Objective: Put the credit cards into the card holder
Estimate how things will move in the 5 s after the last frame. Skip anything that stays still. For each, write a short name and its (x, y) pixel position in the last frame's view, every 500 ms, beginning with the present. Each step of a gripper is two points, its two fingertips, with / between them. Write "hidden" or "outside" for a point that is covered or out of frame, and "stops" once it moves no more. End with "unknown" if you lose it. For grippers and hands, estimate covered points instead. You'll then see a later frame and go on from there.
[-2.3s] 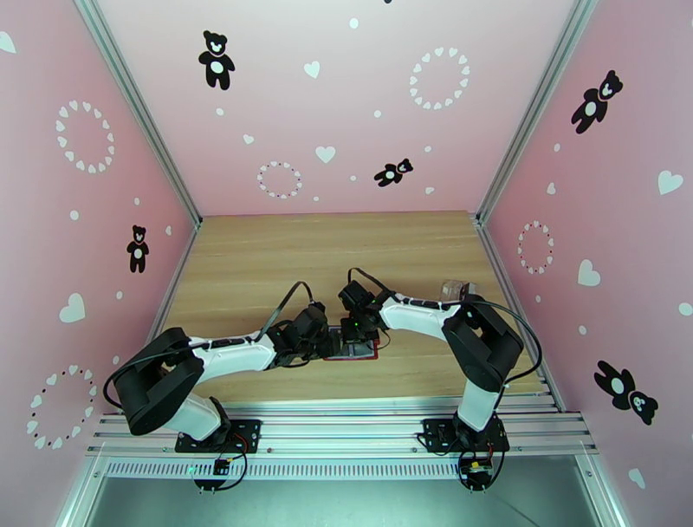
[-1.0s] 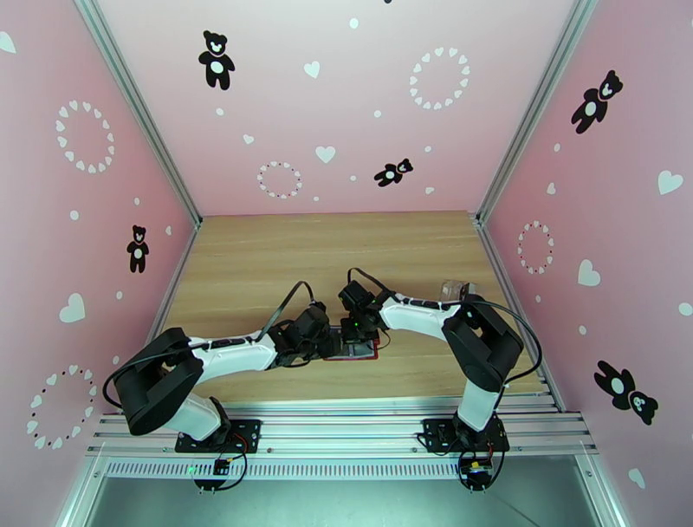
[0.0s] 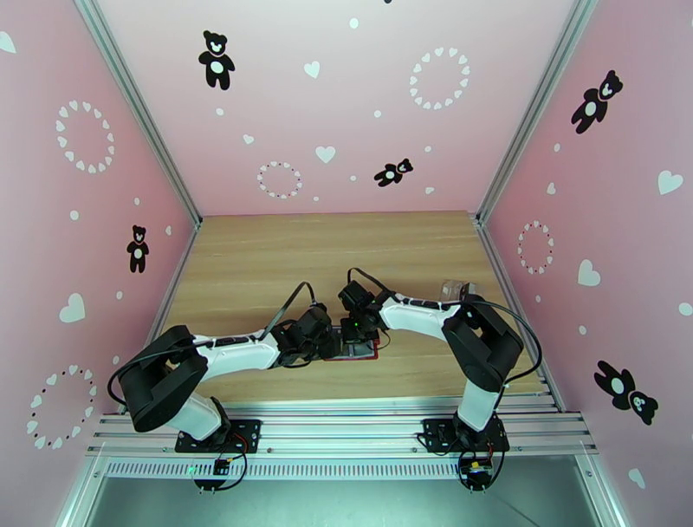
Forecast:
black credit card: (340, 343) (342, 343) hidden hidden (363, 343) stops
left gripper: (340, 337)/(340, 350) (343, 337)/(343, 349) (351, 334)/(351, 344) (366, 332)/(366, 341) (365, 329)/(365, 338) (334, 339)/(334, 348) stops
right gripper: (344, 342)/(344, 334) (345, 342)/(345, 335) (355, 337)/(355, 329) (384, 333)/(384, 325) (407, 326)/(407, 318) (446, 297)/(454, 298) (454, 298)/(462, 299) (459, 300)/(466, 300) stops

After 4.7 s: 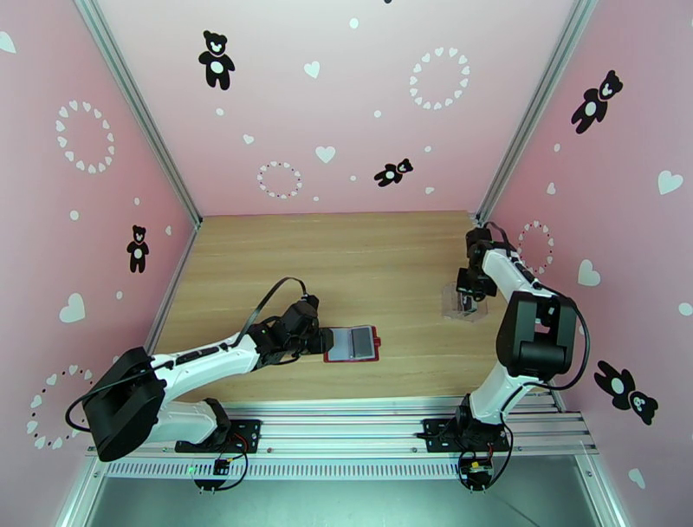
clear plastic card box: (465, 303) (465, 303) (465, 303) (446, 298) (432, 296) (433, 296) (433, 296) (435, 296) (437, 297) (435, 295) (429, 292)
black credit card: (467, 301) (467, 301) (467, 301) (448, 297) (434, 296) (435, 296) (435, 296) (437, 296) (439, 295) (437, 292) (431, 289)
right gripper: (461, 297)/(470, 298) (461, 299)/(469, 299) (460, 301)/(468, 301) (442, 298)/(450, 298) (429, 297)/(437, 297) (430, 297)/(437, 297) (431, 297)/(438, 297) (433, 296)/(440, 296) (437, 294)/(443, 294) (438, 291)/(442, 291) (432, 288)/(437, 288)

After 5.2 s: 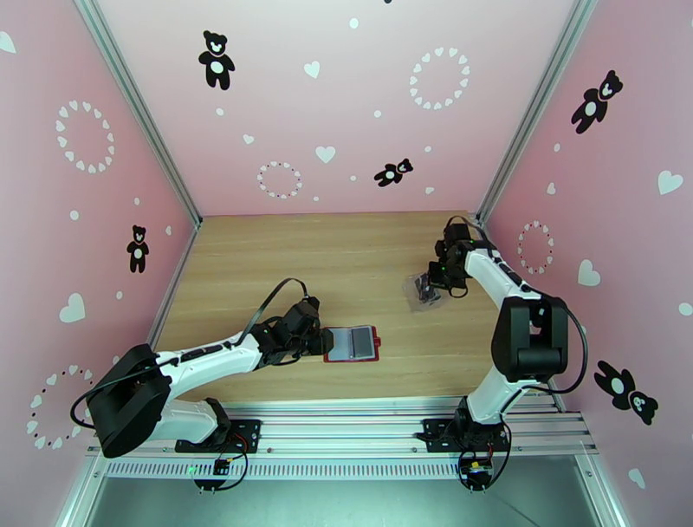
black credit card: (428, 287) (421, 285) (416, 282) (407, 278) (382, 297) (360, 334) (360, 339) stops
right gripper: (430, 286)/(434, 286) (420, 285)/(424, 285) (415, 285)/(419, 285) (407, 281)/(409, 279) (386, 299)/(386, 294) (364, 334)/(364, 330) (363, 338)/(363, 334) stops

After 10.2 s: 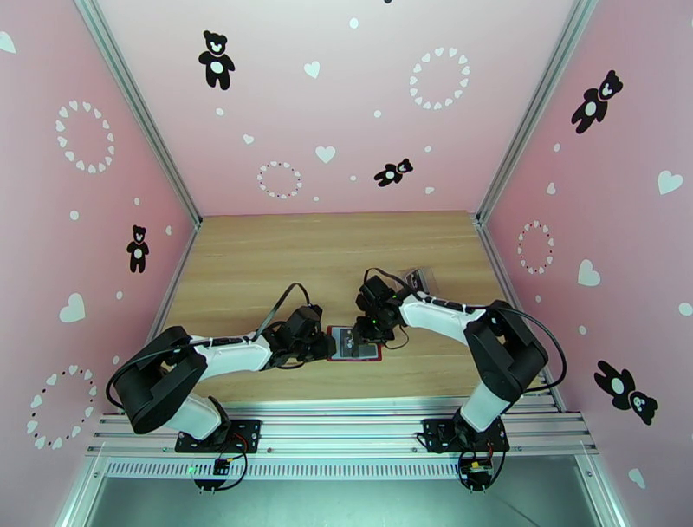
right gripper: (355, 339)/(355, 335) (352, 342)/(352, 336) (346, 342)/(346, 335) (365, 339)/(365, 332) (372, 340)/(372, 332) (376, 341)/(376, 333) (389, 337)/(388, 328) (372, 339)/(370, 329) (357, 346)/(353, 337) stops

